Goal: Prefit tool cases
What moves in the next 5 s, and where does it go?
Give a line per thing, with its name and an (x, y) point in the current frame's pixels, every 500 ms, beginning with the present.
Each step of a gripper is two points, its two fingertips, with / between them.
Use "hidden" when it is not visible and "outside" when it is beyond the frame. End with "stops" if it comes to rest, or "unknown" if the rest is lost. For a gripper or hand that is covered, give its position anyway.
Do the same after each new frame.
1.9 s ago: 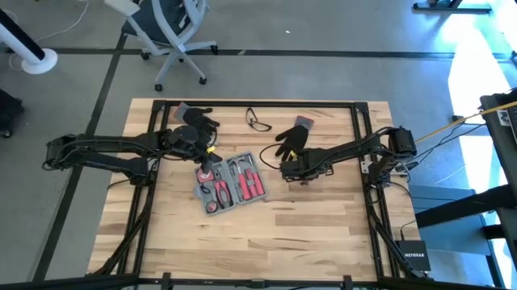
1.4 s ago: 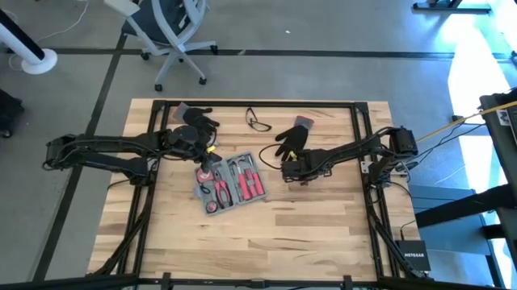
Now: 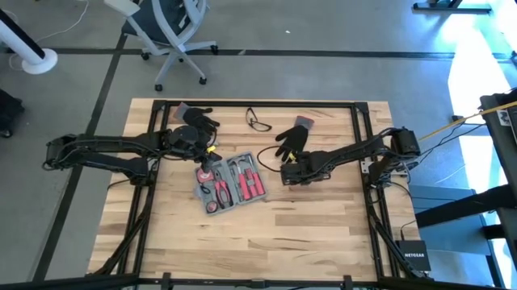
robot's right gripper: (296, 179)/(309, 177) (296, 177)/(310, 175) (297, 179)/(310, 177) (300, 179)/(306, 177) (296, 176)/(302, 175) (301, 176)/(308, 174) (294, 178)/(303, 174) (292, 176)/(302, 170) (295, 179)/(305, 175) (296, 177)/(304, 174) (299, 173)/(299, 172)

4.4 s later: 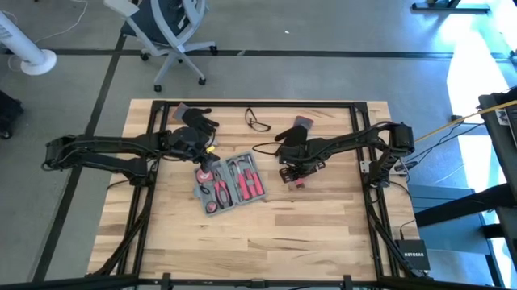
robot's left gripper: (220, 158)/(220, 158) (222, 159)/(222, 159) (222, 159)/(222, 159) (222, 159)/(222, 159) (222, 159)/(222, 159) (222, 159)/(222, 159) (222, 159)/(222, 159) (222, 159)/(222, 159) (221, 161)/(221, 161) (239, 165)/(239, 165) (274, 168)/(274, 168)
robot's right gripper: (296, 179)/(306, 176) (297, 173)/(297, 173) (308, 178)/(312, 174) (304, 188)/(312, 178) (306, 189)/(313, 179) (306, 190)/(311, 181) (305, 187)/(307, 182) (296, 182)/(296, 182) (307, 180)/(307, 180) (320, 186)/(320, 186) (321, 184)/(321, 184)

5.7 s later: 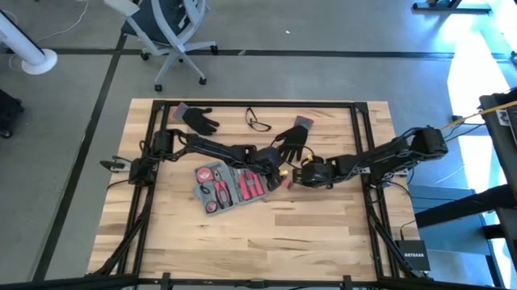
open gray tool case with pink tools: (230, 183) (228, 185) (227, 186) (227, 186) (227, 186) (227, 186) (227, 186) (227, 186) (224, 187) (219, 187) (215, 187)
hex key set in pink holder: (288, 181) (287, 186) (287, 188) (286, 186) (286, 184) (286, 185) (287, 189) (284, 199) (279, 200) stops
robot's left gripper: (279, 180)/(279, 180) (273, 189)/(273, 189) (271, 189)/(271, 189) (275, 191)/(275, 191) (274, 191)/(274, 191) (273, 191)/(273, 191) (274, 191)/(274, 191) (273, 195)/(273, 195) (268, 202)/(268, 202) (263, 192)/(263, 192) (263, 201)/(263, 201)
robot's right gripper: (302, 183)/(302, 183) (297, 181)/(297, 181) (300, 188)/(300, 188) (296, 187)/(296, 187) (292, 184)/(292, 184) (288, 185)/(288, 185) (286, 188)/(291, 187) (285, 201)/(292, 197) (280, 207)/(285, 200) stops

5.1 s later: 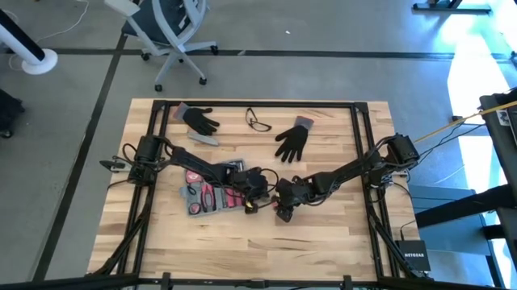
open gray tool case with pink tools: (215, 188) (215, 189) (215, 189) (213, 188) (213, 188) (213, 188) (212, 188) (211, 188) (212, 188) (216, 189) (233, 193)
hex key set in pink holder: (277, 203) (276, 205) (276, 206) (276, 207) hidden hidden (274, 207) (270, 198) (264, 183) (262, 180) (262, 179)
robot's left gripper: (263, 203)/(263, 203) (261, 216)/(261, 216) (266, 216)/(266, 216) (269, 204)/(269, 204) (271, 205)/(271, 205) (270, 206)/(270, 206) (259, 203)/(259, 203) (236, 183)/(236, 183) (182, 178)/(182, 178) (179, 181)/(179, 181) (197, 184)/(197, 184)
robot's right gripper: (280, 209)/(285, 200) (279, 213)/(283, 203) (278, 214)/(283, 205) (278, 213)/(282, 204) (271, 212)/(276, 203) (273, 210)/(274, 209) (276, 214)/(276, 213) (275, 204)/(275, 204) (264, 187)/(265, 187) stops

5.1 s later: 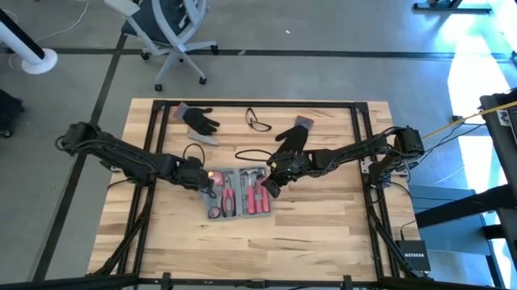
open gray tool case with pink tools: (237, 193) (245, 194) (248, 194) (248, 194) (248, 194) (248, 194) (248, 194) (244, 195) (240, 196) stops
hex key set in pink holder: (262, 178) (259, 175) (253, 179) (244, 188) (239, 194) hidden hidden hidden hidden hidden hidden
robot's left gripper: (201, 185)/(201, 185) (215, 179)/(215, 179) (211, 172)/(211, 172) (211, 169)/(211, 169) (217, 167)/(217, 167) (202, 150)/(202, 150) (200, 149)/(200, 149) stops
robot's right gripper: (263, 184)/(263, 184) (259, 179)/(259, 179) (256, 181)/(256, 181) (257, 195)/(257, 195) (239, 194)/(239, 193) (235, 191)/(235, 190) (238, 192)/(238, 192) (234, 194)/(237, 193) (224, 199)/(230, 195) (220, 200)/(229, 194) (218, 202)/(225, 195)

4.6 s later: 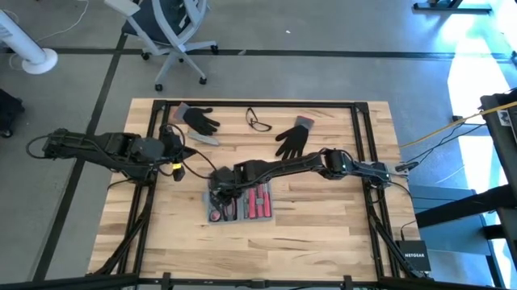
hex key set in pink holder: hidden hidden (216, 186) (216, 187) (216, 189) hidden hidden (217, 193) (217, 195) stops
robot's left gripper: (197, 151)/(197, 151) (196, 150)/(196, 150) (195, 151)/(195, 151) (194, 152)/(194, 152) (193, 152)/(193, 152) (190, 180)/(190, 180) (190, 193)/(190, 193) (193, 199)/(193, 199) (196, 197)/(196, 197) (203, 202)/(203, 202) (206, 204)/(206, 204)
robot's right gripper: (222, 201)/(230, 194) (217, 202)/(224, 195) (222, 195)/(226, 186) (221, 189)/(219, 179) (215, 190)/(212, 180) (220, 193)/(216, 184) (221, 195)/(217, 186) (219, 188)/(217, 184) (224, 181)/(224, 181) (222, 186)/(222, 186) (219, 196)/(219, 196)

